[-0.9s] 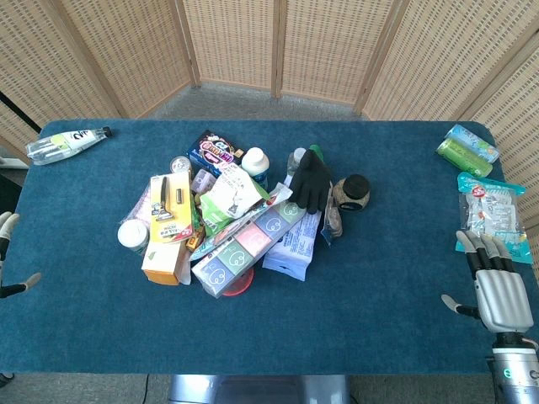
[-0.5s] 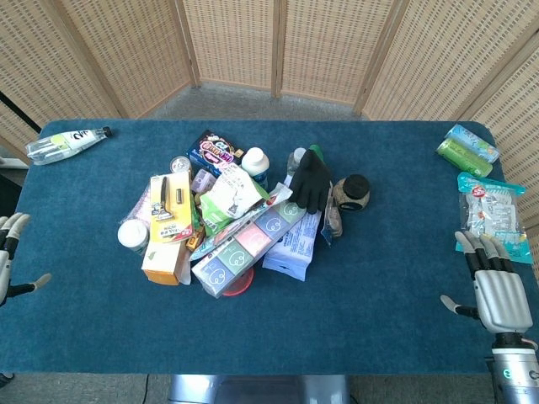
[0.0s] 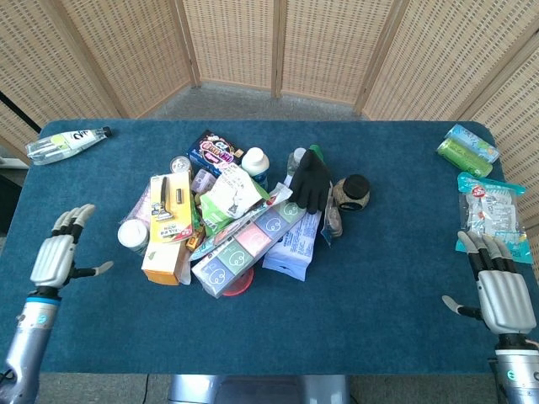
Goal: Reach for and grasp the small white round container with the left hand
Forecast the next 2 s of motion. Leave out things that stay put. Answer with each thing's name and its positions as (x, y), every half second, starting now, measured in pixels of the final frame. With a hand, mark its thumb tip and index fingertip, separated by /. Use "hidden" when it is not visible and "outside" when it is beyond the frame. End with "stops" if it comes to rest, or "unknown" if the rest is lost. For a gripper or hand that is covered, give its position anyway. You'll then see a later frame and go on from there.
small white round container: (136, 237) (136, 237) (131, 238) (110, 222) (93, 210)
left hand: (112, 263)/(93, 206) (144, 253)/(131, 198) (145, 249)/(138, 222) (127, 234)/(117, 204) (113, 221)/(99, 189)

